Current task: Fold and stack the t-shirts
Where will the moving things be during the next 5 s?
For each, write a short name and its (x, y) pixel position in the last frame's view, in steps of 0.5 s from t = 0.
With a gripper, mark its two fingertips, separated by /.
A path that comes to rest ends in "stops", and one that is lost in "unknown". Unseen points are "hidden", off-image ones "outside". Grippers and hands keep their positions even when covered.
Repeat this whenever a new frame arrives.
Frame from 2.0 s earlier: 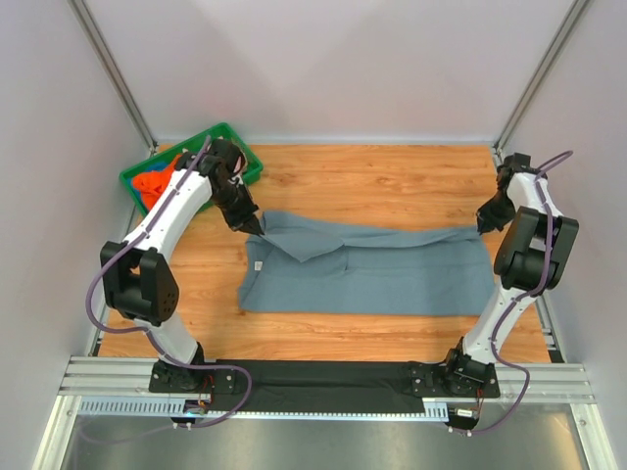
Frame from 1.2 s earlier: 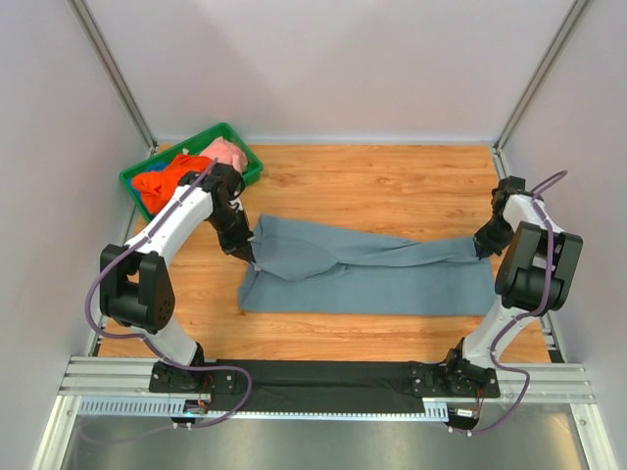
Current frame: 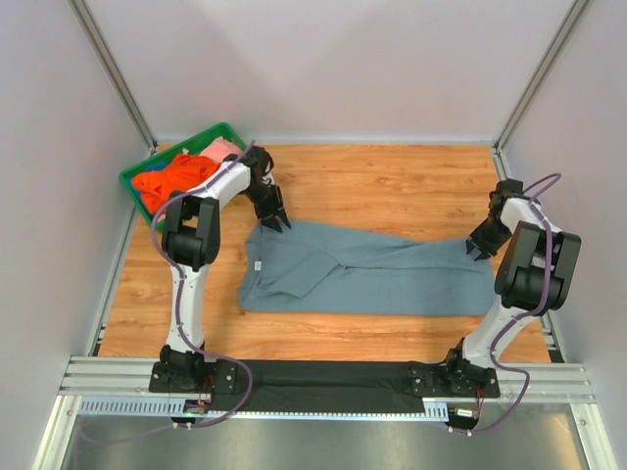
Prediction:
robot's left gripper: (283, 230)/(290, 227) (272, 226)/(279, 222) (294, 219)/(301, 215) (294, 225)/(301, 221) (287, 223)/(294, 219) (285, 219)/(291, 215) (293, 208)/(299, 203) (293, 221)/(300, 217) (287, 226)/(293, 223) (286, 224)/(293, 221) (279, 220)/(287, 216)
robot's right gripper: (471, 253)/(477, 259) (477, 240)/(482, 245) (471, 230)/(480, 237) (475, 237)/(475, 237) (481, 232)/(481, 232) (480, 218)/(484, 221) (485, 232)/(491, 238) (474, 248)/(480, 254) (483, 248)/(483, 248) (484, 245)/(484, 246) (480, 227)/(488, 235)

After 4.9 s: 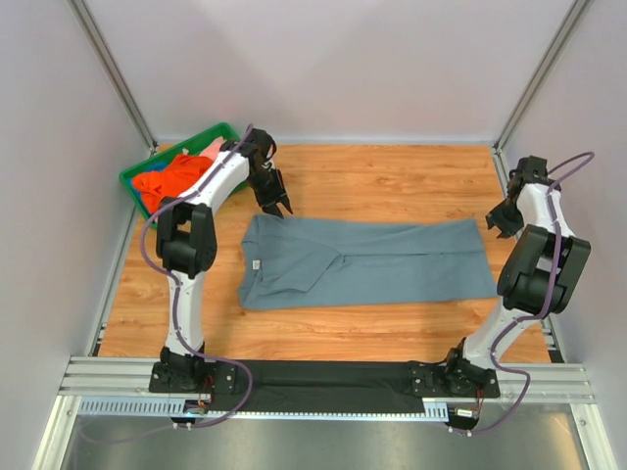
robot's left gripper: (284, 216)/(292, 212) (262, 272)/(271, 268) (253, 281)/(263, 276) (256, 282)/(265, 277) (256, 283)/(264, 279) (253, 278)/(261, 274) (263, 276)/(270, 273) (269, 284)/(275, 281) (285, 285)/(291, 282) (299, 275)/(310, 275) (297, 280)/(309, 282)
robot's right gripper: (491, 229)/(498, 236) (353, 242)/(367, 248) (305, 268)/(323, 274) (298, 278)/(317, 284) (299, 278)/(316, 283) (294, 268)/(306, 272) (294, 265)/(304, 268) (294, 259)/(300, 261) (305, 257)/(311, 259) (334, 242)/(342, 245) (344, 242)/(352, 246)

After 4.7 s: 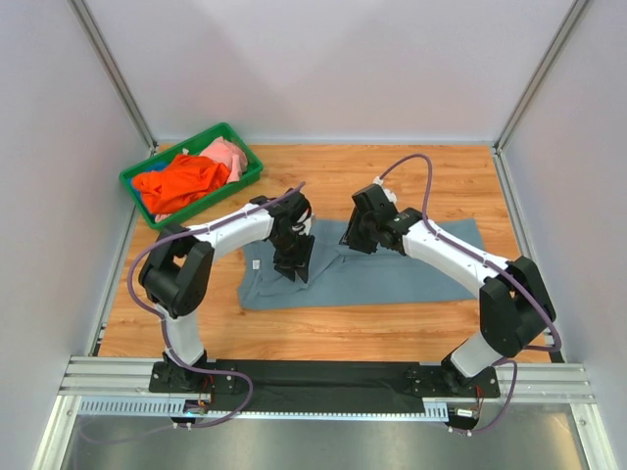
robot's left gripper: (296, 280)/(307, 281) (301, 279)/(303, 280) (300, 270)/(300, 270) (298, 267)/(298, 267) (296, 265)/(296, 265) (296, 265)/(296, 265) (288, 258)/(296, 257) (268, 292)/(274, 290) (268, 295)/(275, 293) (265, 295)/(271, 293) (267, 288)/(267, 288)
robot's right gripper: (341, 242)/(350, 246) (344, 245)/(353, 248) (327, 259)/(337, 261) (308, 275)/(318, 277) (297, 272)/(307, 272) (303, 272)/(311, 272) (311, 269)/(311, 269) (323, 274)/(323, 274) (323, 278)/(323, 278) (324, 282)/(324, 282) (327, 285)/(327, 285)

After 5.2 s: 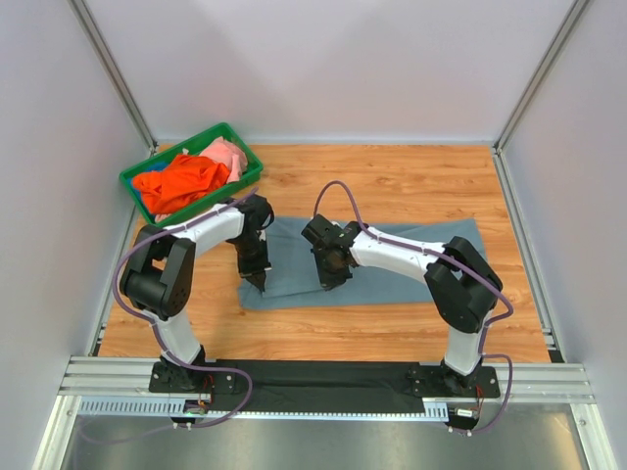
grey-blue t-shirt: (363, 262) (362, 263) (361, 263) (358, 261) (357, 260) (357, 259) (360, 259) (361, 259) (365, 258) (381, 244) (391, 236)
robot's left gripper: (263, 290)/(263, 290) (256, 288)/(262, 287) (277, 238)/(282, 238) (270, 233)/(276, 232) (288, 217)/(295, 215) (293, 215)/(299, 212) (294, 212)/(300, 210) (284, 193)/(291, 190) (284, 244)/(291, 243) (299, 227)/(305, 226) (330, 189)/(339, 183)
robot's right gripper: (328, 288)/(328, 288) (331, 292)/(340, 291) (426, 262)/(431, 264) (467, 282)/(471, 285) (473, 237)/(477, 241) (468, 244)/(472, 247) (476, 247)/(480, 251) (480, 239)/(486, 246) (464, 224)/(477, 238) (448, 195)/(467, 222) (428, 200)/(451, 221)

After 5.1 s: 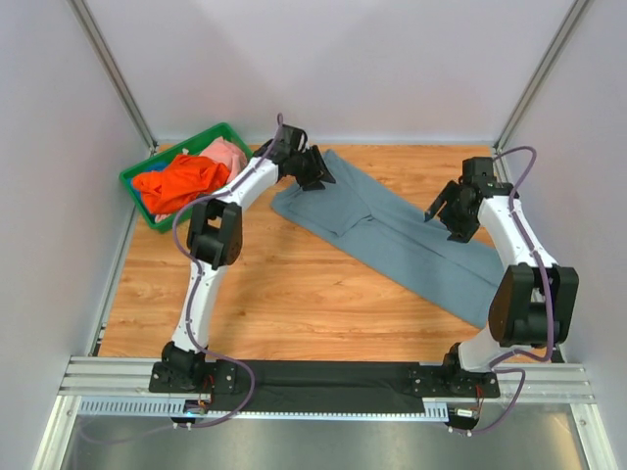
grey-blue t-shirt: (391, 236) (392, 236) (393, 236) (394, 236) (397, 235) (397, 231) (396, 231) (393, 233) (384, 241) (373, 249) (363, 257)
robot's left gripper: (326, 187)/(335, 181) (301, 201)/(312, 197) (278, 227)/(289, 222) (290, 216)/(299, 212) (308, 185)/(308, 185) (303, 187)/(310, 182) (393, 257)/(399, 256) (411, 296)/(416, 295) (360, 310)/(366, 310) (311, 317)/(324, 317) (329, 343)/(344, 341)
robot's right gripper: (428, 222)/(448, 237) (422, 284)/(427, 286) (409, 297)/(415, 300) (403, 246)/(409, 248) (405, 246)/(410, 248) (409, 240)/(414, 242) (437, 255)/(440, 257) (433, 262)/(436, 264) (428, 266)/(431, 269) (415, 295)/(423, 299) (408, 316)/(416, 318)

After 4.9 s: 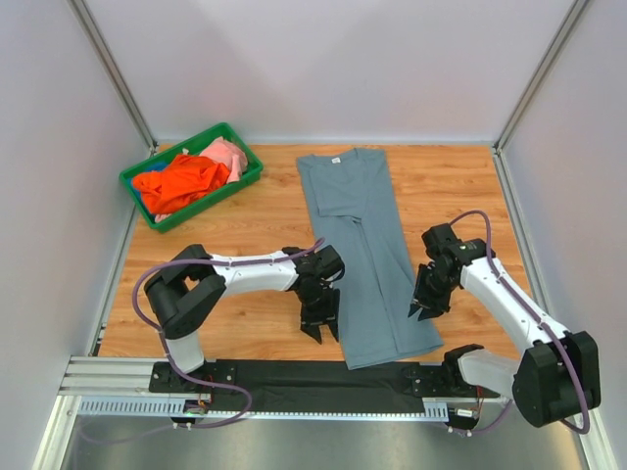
robot's left gripper: (323, 342)/(338, 340) (341, 352)/(354, 350) (329, 359)/(329, 359) (308, 354)/(320, 352) (309, 365)/(322, 362) (303, 366)/(309, 364) (313, 360)/(327, 357) (311, 362)/(311, 362) (304, 353)/(315, 349) (313, 366)/(326, 363) (319, 367)/(319, 367)
robot's right gripper: (410, 315)/(418, 318) (405, 319)/(414, 322) (389, 327)/(399, 328) (366, 337)/(376, 338) (365, 345)/(374, 345) (355, 339)/(365, 339) (387, 318)/(408, 326) (393, 330)/(417, 343) (396, 344)/(420, 357) (395, 325)/(420, 338) (397, 326)/(422, 339)

